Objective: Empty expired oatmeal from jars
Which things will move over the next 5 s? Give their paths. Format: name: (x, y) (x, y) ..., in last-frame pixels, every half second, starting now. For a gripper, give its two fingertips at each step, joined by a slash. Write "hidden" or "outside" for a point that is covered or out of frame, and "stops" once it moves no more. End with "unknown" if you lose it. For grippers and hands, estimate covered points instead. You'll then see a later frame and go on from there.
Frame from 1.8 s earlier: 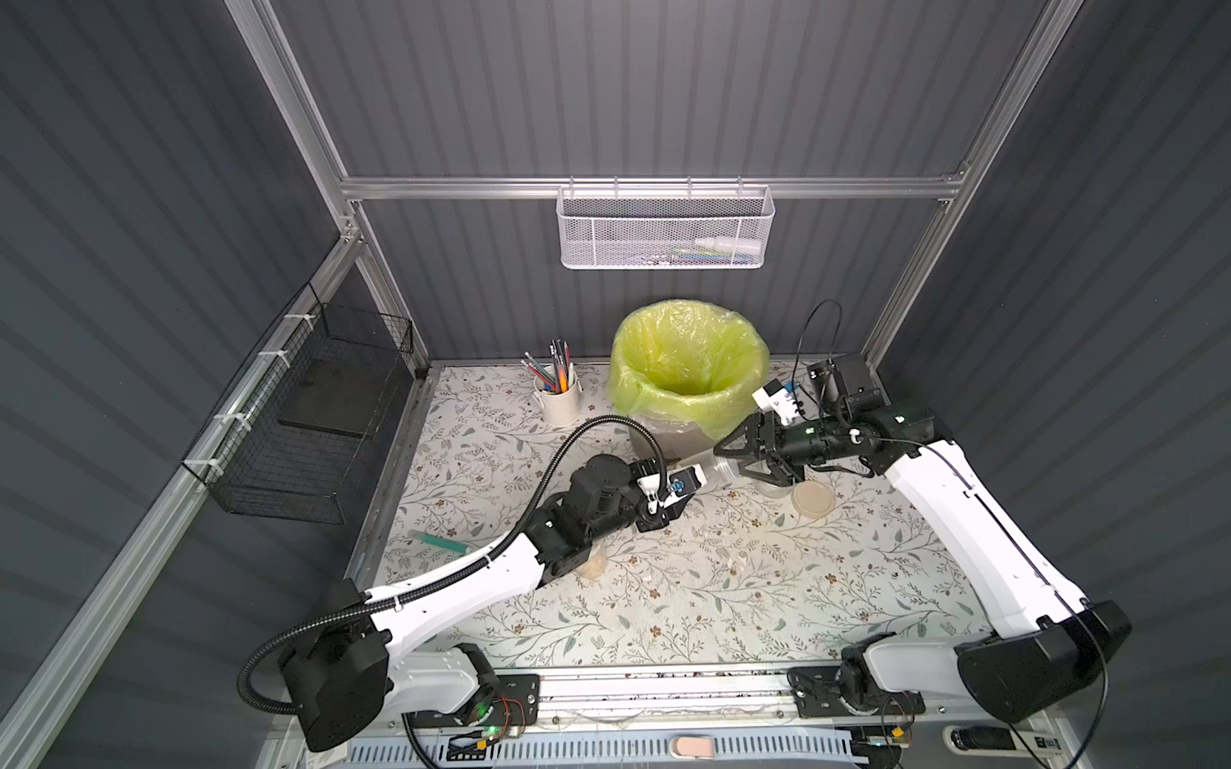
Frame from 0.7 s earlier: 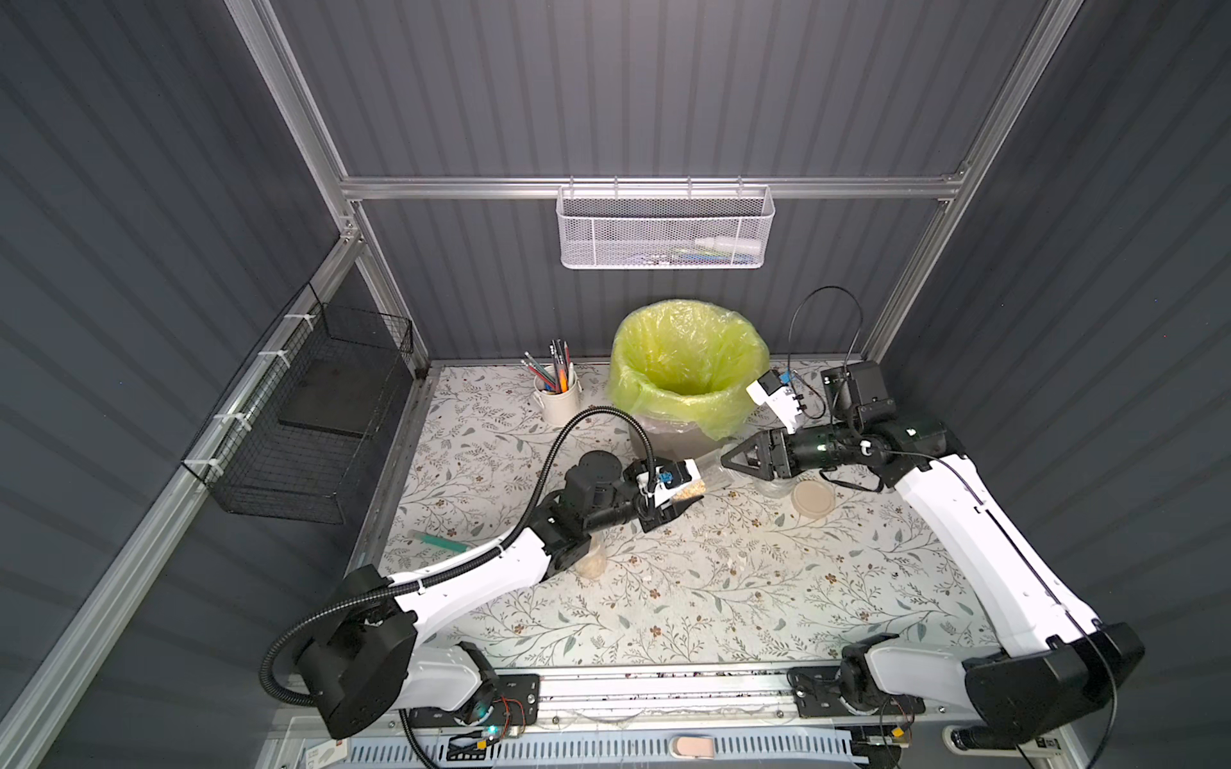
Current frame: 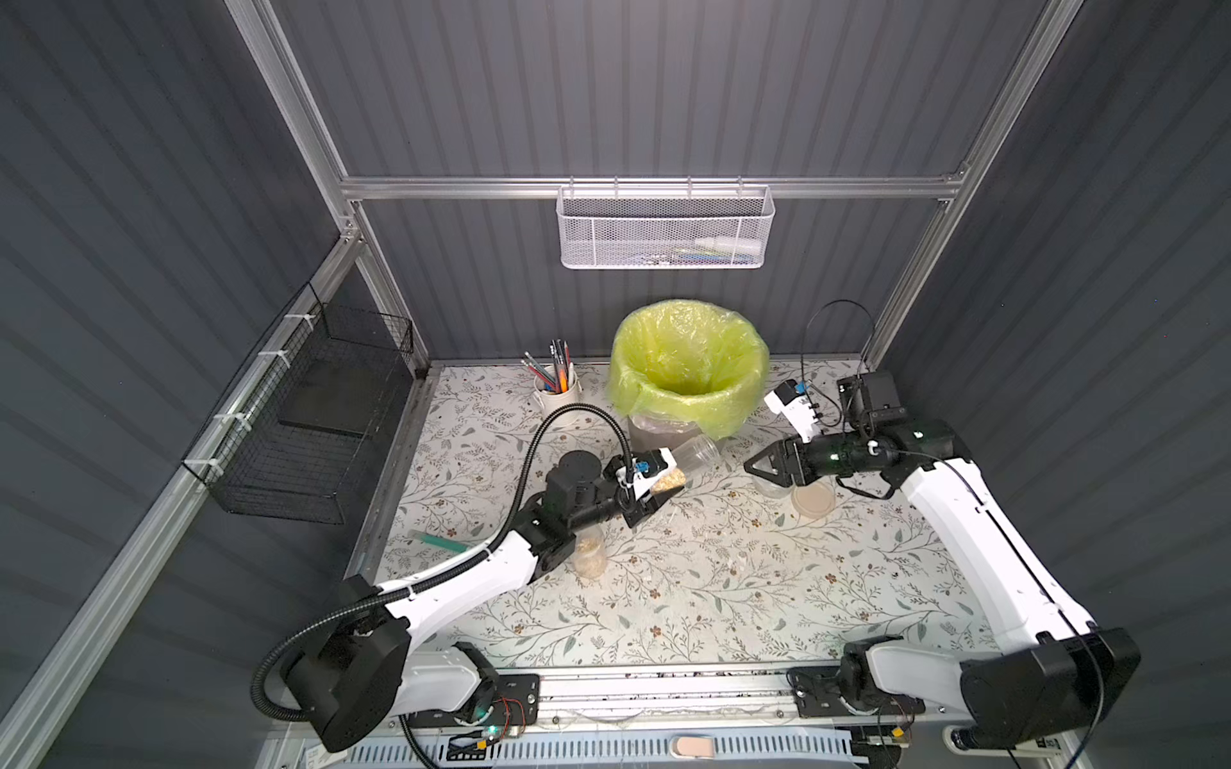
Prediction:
clear oatmeal jar: (683, 463) (673, 458) (662, 463) (656, 467) (656, 467) (662, 452) (670, 433) (683, 402) (679, 379) stops
clear jar lid: (756, 467) (779, 513) (773, 548) (764, 558) stops
left gripper: (685, 484)/(665, 458) (677, 479)/(654, 454) (667, 486)/(642, 461) (664, 490)/(639, 465) (664, 490)/(639, 465) (668, 476)/(644, 450) (673, 457)/(651, 431) (685, 429)/(664, 402) (679, 404)/(660, 379) stops
right gripper: (744, 465)/(752, 473) (767, 511)/(777, 521) (764, 544)/(775, 556) (754, 550)/(771, 563) (746, 550)/(775, 566) (745, 523)/(776, 548) (746, 488)/(777, 525) (733, 440)/(766, 483) (694, 379)/(723, 419) (677, 358)/(700, 398) (677, 358)/(696, 397)

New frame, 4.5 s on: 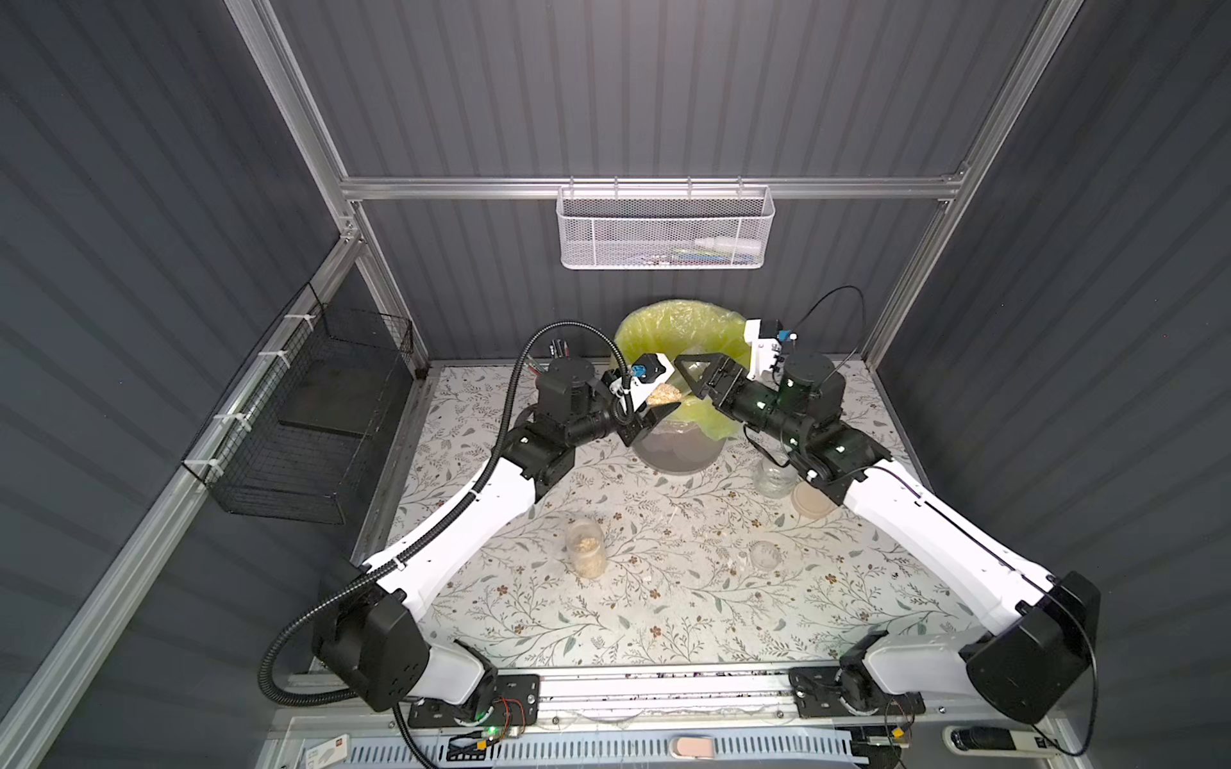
clear oatmeal jar: (681, 379) (681, 380) (681, 381) (679, 381) (675, 365) stops
left gripper: (681, 402)/(662, 377) (680, 402)/(662, 377) (680, 403)/(662, 377) (681, 404)/(660, 375) (685, 402)/(648, 365) (671, 377)/(625, 358) (653, 380)/(640, 353) (650, 383)/(650, 353) (654, 382)/(654, 350) (658, 379)/(656, 344) (662, 367)/(658, 331)
right gripper: (677, 358)/(700, 398) (677, 358)/(696, 397) (677, 359)/(692, 397) (677, 360)/(689, 394) (665, 335)/(689, 375) (664, 331)/(685, 371) (666, 324)/(686, 372) (665, 322)/(686, 374) (665, 324)/(685, 376) (664, 333)/(683, 383) (667, 335)/(685, 383)

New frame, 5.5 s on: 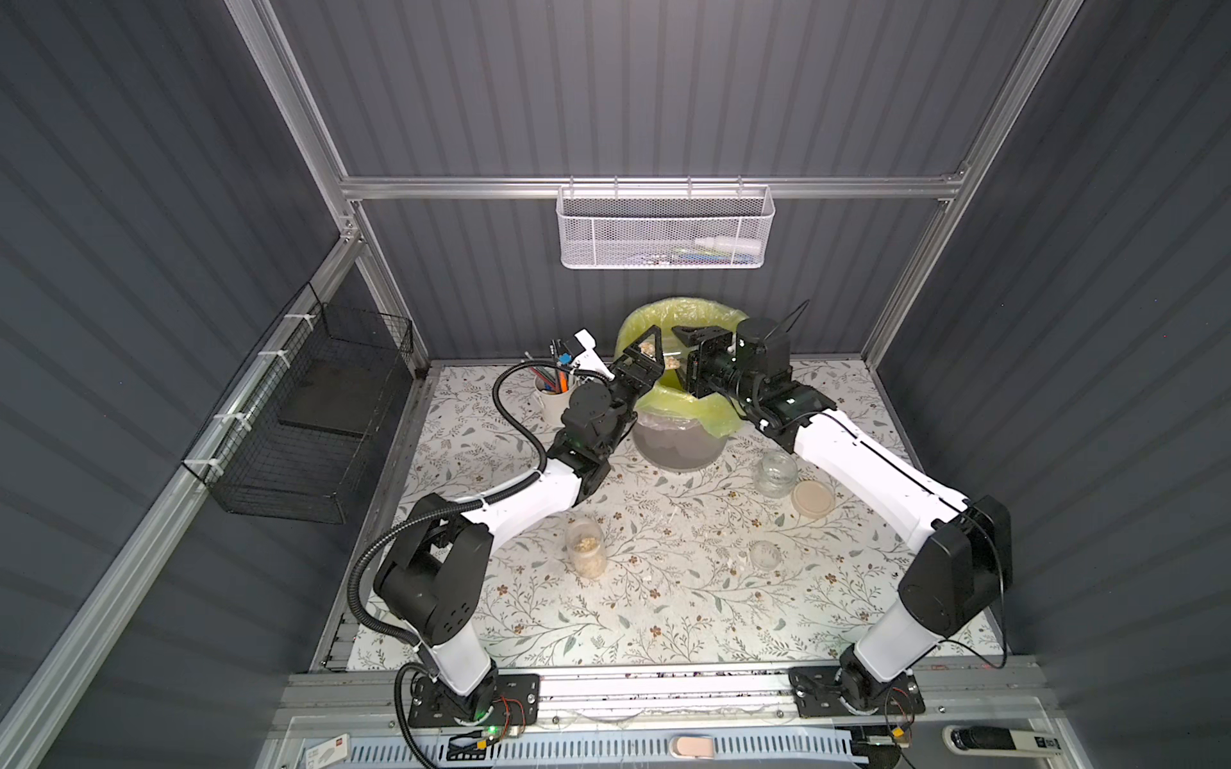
clear oatmeal jar: (673, 354) (673, 355) (673, 354) (673, 348) (674, 343) (675, 338) (677, 335) (681, 336) (685, 337) (691, 344) (699, 356)
left gripper: (662, 365)/(658, 327) (670, 372)/(666, 333) (673, 371)/(669, 331) (676, 366)/(672, 325) (675, 360)/(671, 320) (673, 354)/(669, 317) (685, 344)/(683, 308) (688, 348)/(691, 314) (691, 352)/(699, 318) (699, 360)/(710, 330) (710, 376)/(724, 349)
right gripper: (673, 329)/(687, 381) (672, 329)/(685, 381) (673, 324)/(686, 379) (676, 317)/(690, 376) (686, 315)/(692, 373) (696, 315)/(694, 371) (741, 319)/(741, 375) (773, 358)/(775, 410) (797, 392)/(803, 441) (796, 413)/(808, 459) (787, 424)/(805, 467)

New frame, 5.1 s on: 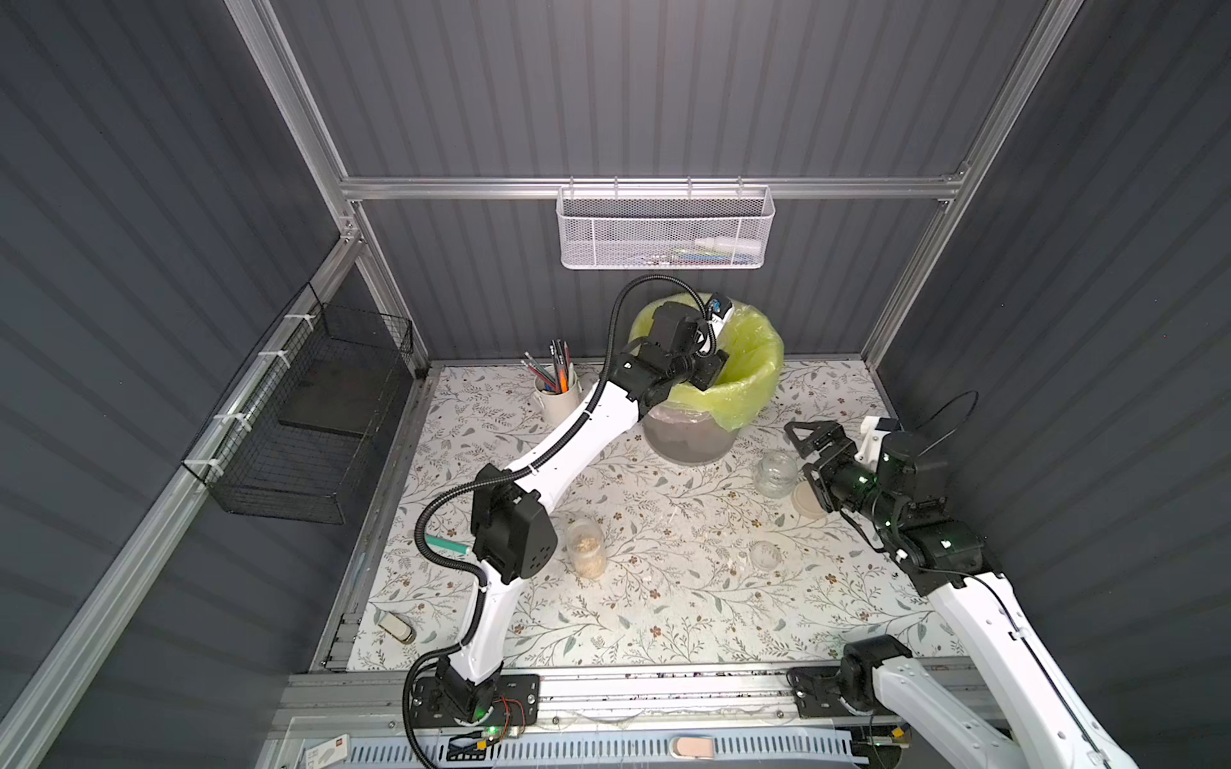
clear oatmeal jar: (702, 360) (698, 358) (698, 346) (696, 346) (664, 317) (664, 321) (668, 335) (673, 348) (676, 355) stops
left gripper: (712, 381)/(727, 354) (704, 379)/(719, 354) (706, 363)/(721, 335) (708, 367)/(723, 338) (671, 344)/(685, 310) (679, 340)/(689, 304) (673, 352)/(681, 316) (666, 364)/(673, 328) (664, 371)/(669, 334) stops
right gripper: (785, 425)/(804, 467) (779, 421)/(798, 463) (769, 419)/(791, 459) (754, 409)/(777, 446) (760, 394)/(775, 431) (750, 365)/(748, 404) (727, 354)/(730, 394) (704, 343)/(711, 384) (689, 337)/(699, 380) (679, 334)/(690, 379) (676, 332)/(687, 379)

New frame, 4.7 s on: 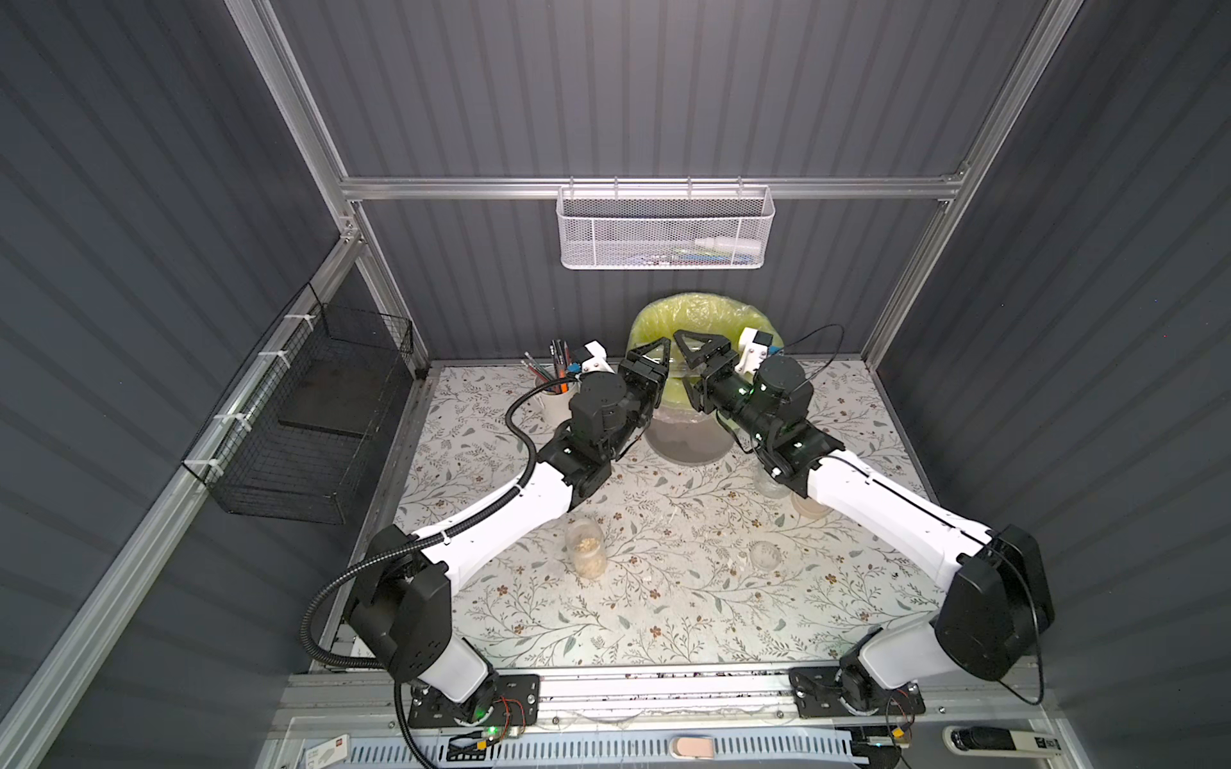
clear oatmeal jar: (679, 360) (679, 360) (680, 360) (681, 362) (682, 377) (718, 418) (739, 455) (755, 490) (742, 499) stops
left gripper: (664, 377)/(669, 338) (665, 377)/(671, 338) (666, 377)/(672, 338) (666, 377)/(671, 338) (652, 386)/(649, 349) (631, 413)/(626, 380) (628, 436)/(620, 402) (629, 456)/(619, 422) (619, 476)/(612, 439) (619, 494)/(613, 456) (622, 501)/(617, 463)
right gripper: (675, 333)/(687, 379) (676, 331)/(687, 379) (677, 331)/(687, 379) (677, 334)/(688, 380) (692, 347)/(704, 391) (732, 384)/(745, 431) (742, 429)/(753, 471) (744, 476)/(752, 509) (724, 485)/(750, 501) (713, 486)/(753, 496) (719, 494)/(760, 499)

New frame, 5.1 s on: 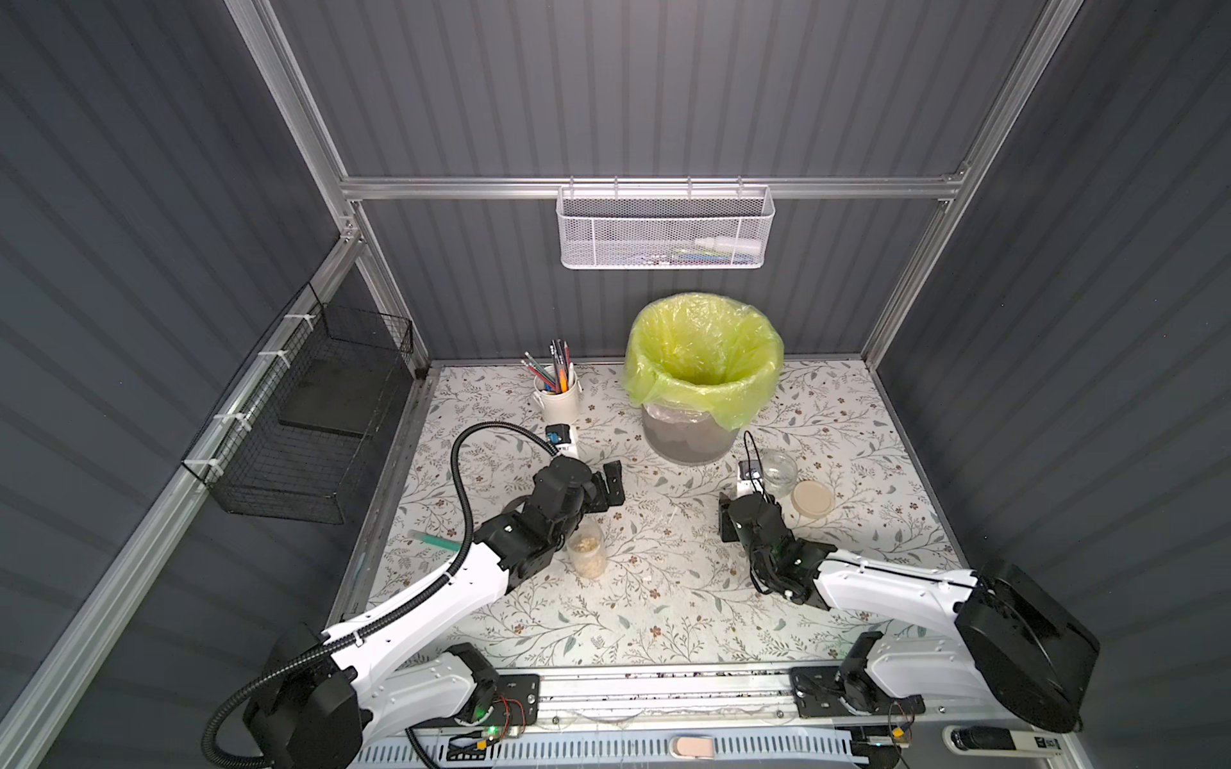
left gripper: (623, 502)/(617, 463) (625, 503)/(619, 463) (625, 504)/(619, 463) (621, 500)/(614, 461) (605, 497)/(595, 462) (584, 495)/(571, 466) (570, 501)/(550, 474) (563, 511)/(537, 486) stops
right gripper: (721, 496)/(762, 500) (721, 497)/(763, 501) (718, 501)/(772, 503) (716, 500)/(784, 503) (698, 501)/(755, 516) (669, 507)/(698, 540) (622, 529)/(639, 566) (597, 547)/(614, 581) (601, 557)/(618, 592) (585, 563)/(607, 597) (572, 559)/(592, 592)

